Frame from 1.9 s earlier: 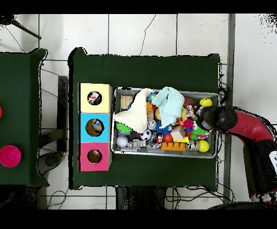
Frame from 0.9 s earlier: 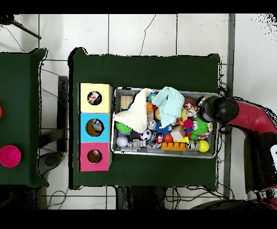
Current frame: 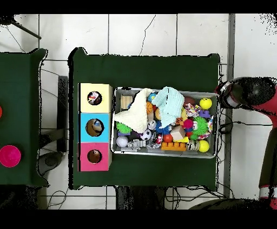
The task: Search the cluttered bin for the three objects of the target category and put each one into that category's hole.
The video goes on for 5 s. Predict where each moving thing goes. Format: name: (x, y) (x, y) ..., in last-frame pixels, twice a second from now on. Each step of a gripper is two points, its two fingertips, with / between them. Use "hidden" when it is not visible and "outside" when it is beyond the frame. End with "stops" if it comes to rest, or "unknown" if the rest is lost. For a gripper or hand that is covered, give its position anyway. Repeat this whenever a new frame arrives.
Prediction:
gripper: (220, 91)/(227, 97) (217, 90)/(224, 96) (210, 90)/(217, 96) (203, 93)/(210, 98) (196, 92)/(203, 98) (191, 93)/(197, 98) (188, 96)/(194, 101) (188, 103)/(194, 108) (190, 110)/(196, 115) (196, 113)/(201, 119) (197, 111)/(202, 116)

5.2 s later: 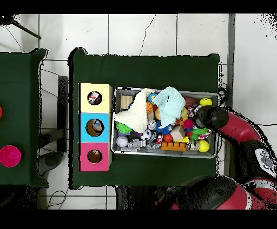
multicoloured patterned wrapper: (193, 111) (193, 111) (191, 108) (190, 96) (198, 113) stops
gripper: (197, 111)/(202, 116) (196, 110)/(202, 115) (195, 106)/(201, 112) (199, 101)/(205, 107) (200, 94)/(206, 101) (193, 91)/(199, 98) (191, 93)/(197, 100) (194, 100)/(199, 106) (196, 100)/(202, 107) (199, 99)/(204, 105) (196, 100)/(201, 106)

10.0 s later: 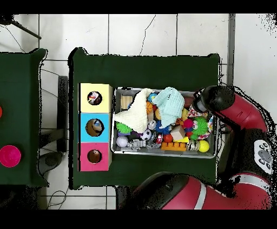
multicoloured patterned wrapper: (198, 111) (198, 111) (198, 111) (198, 111) (198, 111) (198, 111) (198, 112) (198, 113) (198, 113) (191, 111) (180, 107)
gripper: (201, 97)/(206, 104) (202, 97)/(206, 103) (204, 100)/(204, 100) (202, 102)/(202, 102) (196, 99)/(201, 105) (195, 100)/(200, 106) (202, 104)/(206, 110) (204, 108)/(204, 108) (203, 108)/(203, 108) (196, 103)/(196, 103) (188, 101)/(188, 101)

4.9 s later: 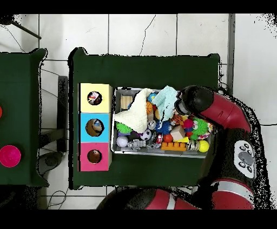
multicoloured patterned wrapper: (180, 108) (175, 105) (163, 102) (148, 100) (136, 101) (124, 101) (107, 102) hidden hidden hidden (88, 97)
gripper: (188, 101)/(188, 101) (185, 98)/(185, 98) (174, 94)/(174, 94) (157, 93)/(157, 93) (145, 95)/(145, 95) (132, 97)/(132, 97) (119, 99)/(119, 99) (112, 99)/(112, 99) (111, 99)/(111, 99) (98, 98)/(98, 98) (93, 91)/(93, 91)

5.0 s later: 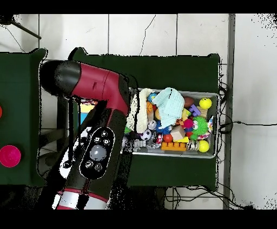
gripper: (93, 92)/(93, 92) (99, 82)/(99, 82) (100, 85)/(100, 85) (92, 91)/(92, 91) (95, 93)/(95, 93) (102, 89)/(102, 89) (103, 89)/(103, 89) (103, 89)/(103, 89) (103, 89)/(103, 89) (106, 91)/(106, 91) (118, 92)/(118, 92)

